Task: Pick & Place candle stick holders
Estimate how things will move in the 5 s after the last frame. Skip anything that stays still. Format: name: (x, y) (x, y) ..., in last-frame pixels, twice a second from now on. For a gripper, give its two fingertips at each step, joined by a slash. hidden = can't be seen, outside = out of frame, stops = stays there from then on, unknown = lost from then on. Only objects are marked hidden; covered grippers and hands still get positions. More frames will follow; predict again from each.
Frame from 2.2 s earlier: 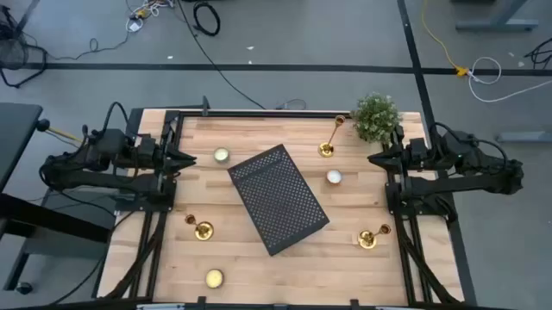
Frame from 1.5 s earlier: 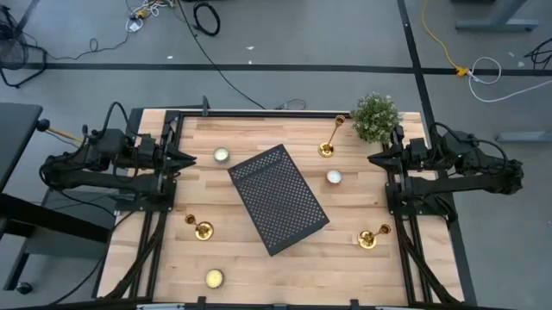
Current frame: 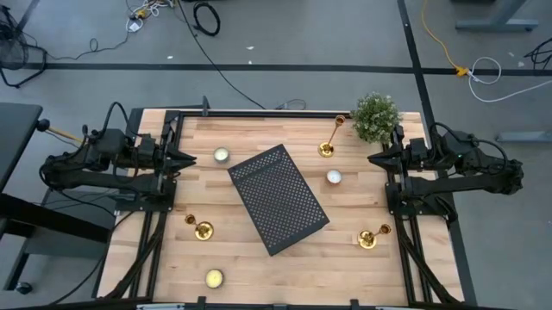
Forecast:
robot's right gripper: (367, 160)/(366, 159) (367, 160)/(367, 159) (367, 160)/(366, 159) (367, 160)/(366, 159) (367, 160)/(366, 158) (367, 160)/(367, 158) (367, 160)/(366, 158) (369, 150)/(369, 149) (369, 147)/(369, 146) (383, 137)/(382, 135) (401, 129)/(400, 128)

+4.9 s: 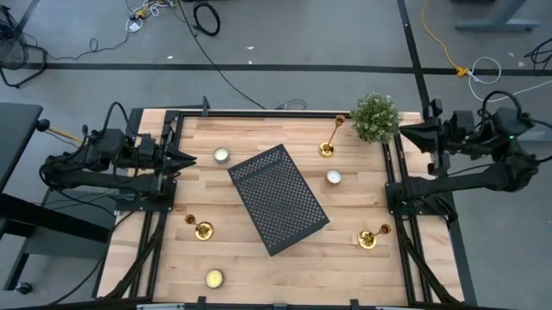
robot's right gripper: (397, 131)/(397, 129) (414, 121)/(414, 119) (420, 121)/(420, 119) (413, 122)/(413, 121) (407, 126)/(407, 124) (404, 128)/(404, 127) (404, 128)/(404, 126) (399, 129)/(399, 127) (398, 119)/(398, 117) (402, 107)/(403, 106) (400, 103)/(401, 102)

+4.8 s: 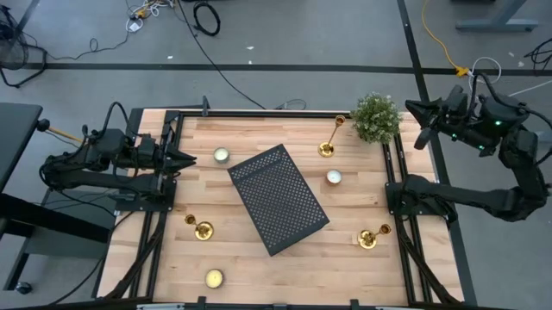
robot's right gripper: (401, 103)/(402, 102) (399, 104)/(400, 103) (390, 108)/(391, 106) (383, 114)/(384, 113) (371, 129)/(372, 128) (363, 136)/(364, 135) (356, 139)/(357, 138) (349, 144)/(350, 143) (344, 143)/(345, 142) (342, 142)/(344, 140) (340, 141)/(347, 133)

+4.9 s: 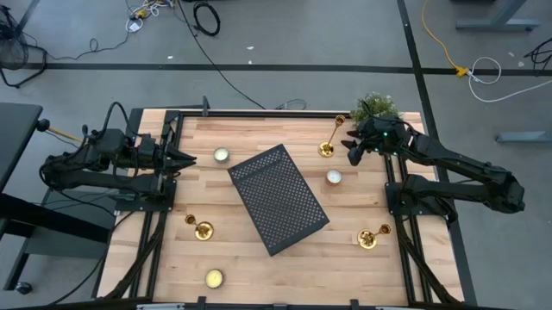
tall gold candlestick holder: (331, 137) (331, 137) (331, 137) (331, 137) (331, 137) (331, 137) (331, 137) (331, 134) (332, 128) (332, 122) (329, 122)
robot's right gripper: (340, 141)/(346, 134) (336, 139)/(344, 130) (333, 134)/(342, 125) (330, 132)/(339, 123) (329, 130)/(337, 122) (331, 129)/(336, 124) (332, 127)/(334, 125) (333, 127)/(334, 126) (332, 125)/(333, 124) (333, 112)/(333, 111) (336, 98)/(336, 97)

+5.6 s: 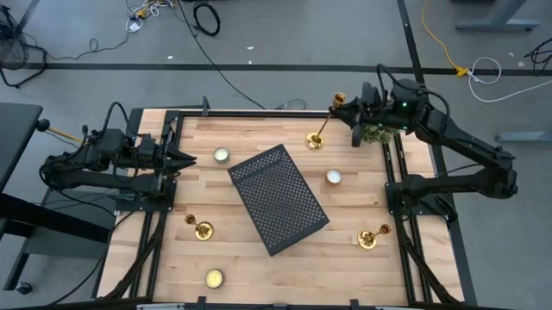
tall gold candlestick holder: (325, 122) (317, 139) (309, 144) (303, 150) (300, 157) (298, 163) (297, 167) (296, 169) stops
robot's right gripper: (329, 110)/(329, 109) (318, 128)/(318, 127) (308, 134)/(308, 133) (304, 140)/(303, 138) (300, 148)/(300, 147) (296, 160)/(296, 159) (295, 162)/(295, 161) (293, 159)/(293, 158) (294, 162)/(294, 161) (293, 167)/(293, 166) (293, 166)/(293, 165)

